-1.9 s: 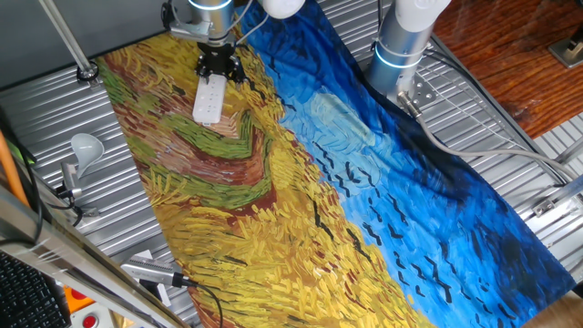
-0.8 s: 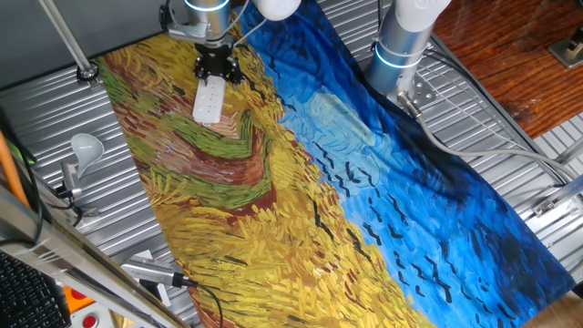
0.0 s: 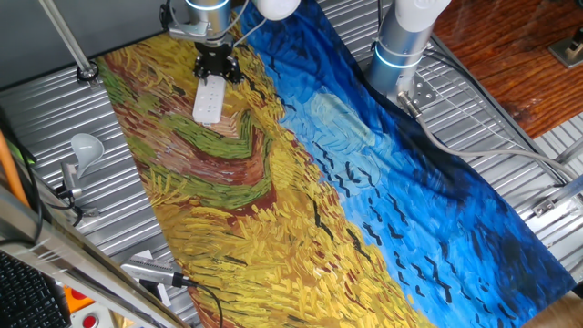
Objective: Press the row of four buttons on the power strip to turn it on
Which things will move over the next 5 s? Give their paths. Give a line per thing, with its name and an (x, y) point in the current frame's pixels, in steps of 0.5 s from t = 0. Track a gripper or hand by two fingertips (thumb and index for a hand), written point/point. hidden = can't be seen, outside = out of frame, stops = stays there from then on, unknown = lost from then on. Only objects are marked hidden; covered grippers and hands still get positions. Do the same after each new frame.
small wooden block: (573, 50) (573, 50) (575, 42) (562, 31) (546, 19) (531, 17) (528, 15) (515, 20) (503, 26) (494, 33) (489, 40)
left gripper: (206, 85)/(233, 86) (206, 85)/(233, 86) (205, 85)/(233, 86) (205, 83)/(233, 84) (204, 80)/(232, 81) (204, 78)/(232, 79) (205, 81)/(233, 82) (199, 92)/(229, 93) (197, 97)/(227, 98) (201, 95)/(231, 96) (204, 94)/(233, 95)
right gripper: (569, 46)/(575, 54) (570, 46)/(576, 54) (572, 38)/(577, 45) (559, 28)/(564, 34) (543, 16)/(547, 23) (528, 15)/(533, 21) (526, 13)/(530, 20) (512, 17)/(517, 25) (500, 23)/(505, 30) (491, 31)/(496, 38) (486, 37)/(491, 44)

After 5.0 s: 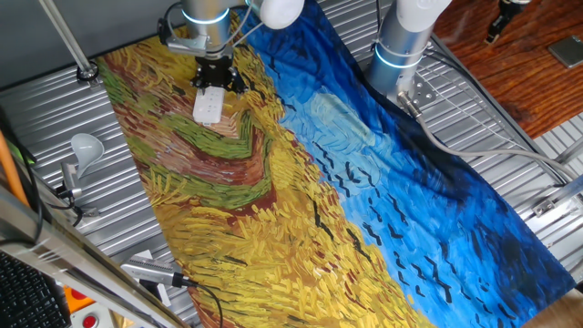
right gripper: (486, 37)/(491, 44) (484, 41)/(489, 46) (493, 38)/(497, 45) (516, 30)/(518, 38) (541, 25)/(542, 35) (557, 24)/(559, 35) stops

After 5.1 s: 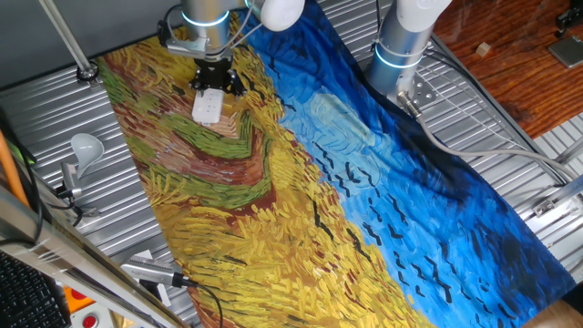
small wooden block: (483, 49) (483, 49) (483, 49) (483, 49) (483, 49) (483, 49) (483, 49) (484, 50) (492, 51) (530, 64) (566, 55)
human hand: outside outside outside outside outside outside outside (518, 50)/(506, 63) (505, 48)/(496, 57) (535, 58)/(525, 67) (571, 49)/(565, 58)

